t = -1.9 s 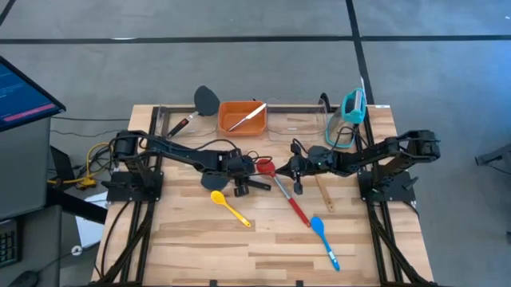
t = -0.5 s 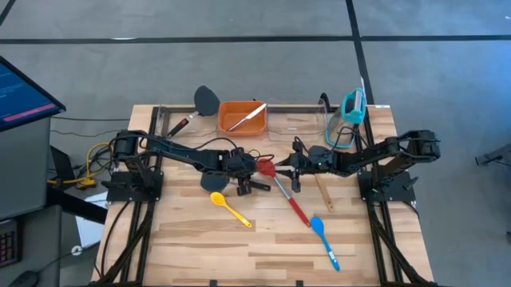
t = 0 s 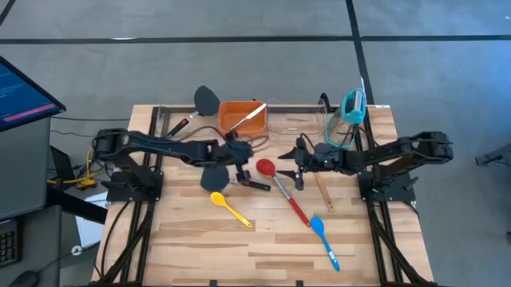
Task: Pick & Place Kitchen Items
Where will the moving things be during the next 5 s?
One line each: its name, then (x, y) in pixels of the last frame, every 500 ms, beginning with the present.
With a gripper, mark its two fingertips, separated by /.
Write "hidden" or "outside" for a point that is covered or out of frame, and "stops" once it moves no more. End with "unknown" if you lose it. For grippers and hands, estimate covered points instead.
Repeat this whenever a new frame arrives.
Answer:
silver table knife: (244, 153) (224, 130) (232, 115) (239, 112) (240, 113) (241, 114) (244, 117) stops
robot's left gripper: (252, 153)/(252, 153) (238, 116)/(238, 116) (239, 107)/(239, 107) (238, 110)/(238, 110) (239, 113)/(239, 113) (239, 112)/(240, 113) (238, 110)/(241, 111) (249, 117)/(249, 117) (235, 147)/(236, 147) (216, 175)/(216, 176) (216, 178)/(216, 178)

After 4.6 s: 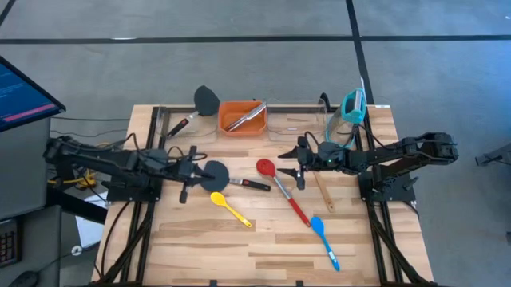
red slotted spoon: (282, 189) (282, 189) (282, 189) (282, 189) (282, 189) (282, 190) (279, 192) (275, 180) (278, 131) (282, 96) (284, 99)
robot's right gripper: (277, 169)/(277, 157) (276, 168)/(277, 156) (271, 178)/(270, 165) (282, 175)/(286, 169) (281, 187)/(284, 182) (283, 197)/(288, 192) (280, 201)/(281, 199) (277, 188)/(279, 187) (279, 139)/(281, 137) (282, 105)/(284, 103) (285, 102)/(286, 100)

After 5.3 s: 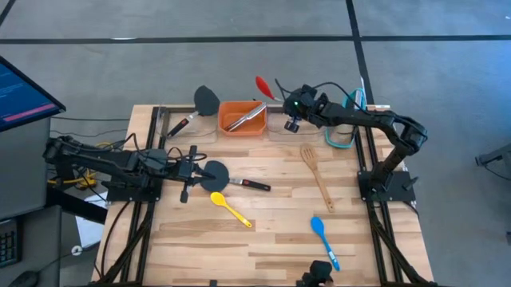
red slotted spoon: (285, 100) (288, 105) (287, 106) (285, 108) stops
robot's right gripper: (291, 106)/(291, 104) (292, 112)/(293, 110) (290, 114)/(291, 112) (288, 119)/(289, 117) (285, 120)/(290, 111) (288, 123)/(294, 114) (295, 149)/(296, 148) (302, 153)/(302, 153) (312, 184)/(312, 184) (308, 199)/(309, 199) (319, 228)/(319, 228)

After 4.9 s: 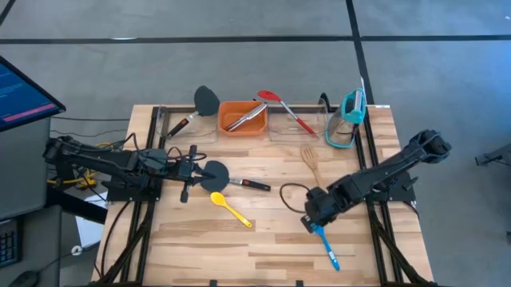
blue spoon: (324, 241) (324, 241) (324, 241) (324, 241) (324, 241) (321, 235) (316, 221) (301, 176) (289, 132) (294, 111) (297, 111)
robot's right gripper: (317, 223)/(317, 223) (327, 239)/(327, 239) (327, 245)/(330, 243) (327, 252)/(336, 248) (326, 254)/(331, 251) (328, 252)/(330, 251) (321, 238)/(322, 237) (306, 181)/(307, 179) (293, 137)/(294, 136) (298, 112)/(299, 110) (296, 116)/(297, 114)

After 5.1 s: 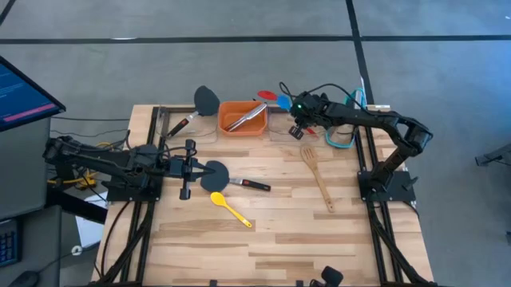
blue spoon: (298, 112) (298, 116) (293, 119) (286, 124) stops
wooden slotted spatula: (317, 175) (317, 175) (317, 175) (317, 175) (317, 175) (317, 175) (317, 175) (317, 175) (317, 175) (310, 180) (307, 184)
robot's right gripper: (297, 118)/(298, 116) (296, 122)/(297, 121) (295, 123)/(299, 118) (296, 125)/(302, 117) (314, 139)/(316, 137) (311, 156)/(311, 156) (318, 170)/(318, 170) (314, 164)/(314, 164) (311, 160)/(311, 160) (303, 164)/(303, 164) (293, 176)/(293, 176)

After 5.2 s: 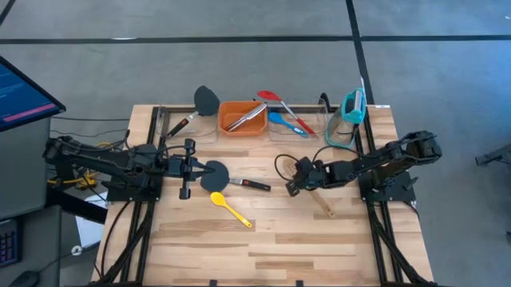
robot's left gripper: (216, 171)/(216, 171) (216, 171)/(216, 171) (229, 173)/(229, 173) (235, 161)/(235, 161) (242, 164)/(242, 164) (257, 168)/(257, 168) (259, 168)/(259, 168) (257, 165)/(257, 165) (270, 172)/(270, 172) (268, 165)/(268, 165) (278, 166)/(278, 166)
robot's right gripper: (293, 176)/(293, 176) (307, 195)/(307, 195) (325, 215)/(325, 215) (334, 214)/(334, 214) (334, 212)/(334, 212) (332, 215)/(332, 215) (332, 218)/(332, 218) stops

